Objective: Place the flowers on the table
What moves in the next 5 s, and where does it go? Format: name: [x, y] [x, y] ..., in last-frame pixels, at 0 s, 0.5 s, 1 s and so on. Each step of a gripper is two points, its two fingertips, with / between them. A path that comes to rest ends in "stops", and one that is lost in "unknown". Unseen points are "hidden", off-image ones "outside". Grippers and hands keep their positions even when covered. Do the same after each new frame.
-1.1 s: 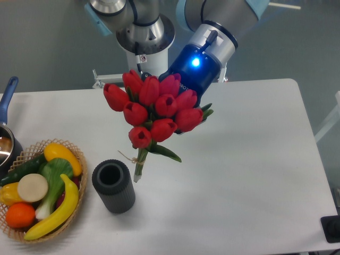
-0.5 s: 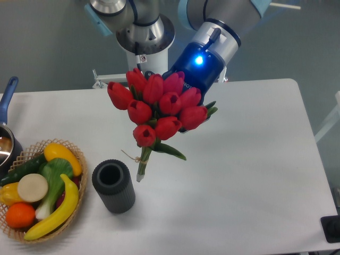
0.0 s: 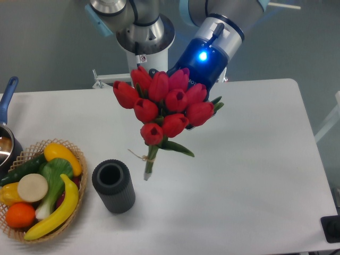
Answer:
red tulip bouquet: [166, 112] [183, 115] [201, 126] [208, 142] [200, 158] [193, 171] [191, 180] [189, 184] [187, 185] stops
gripper: [161, 144]/[143, 133] [182, 142]/[164, 135] [219, 141]/[201, 139] [225, 144]/[209, 142] [217, 152]/[204, 148] [208, 164]/[197, 159] [207, 173]/[195, 167] [202, 177]/[191, 171] [210, 184]/[186, 171] [214, 174]/[186, 162] [210, 141]/[181, 126]

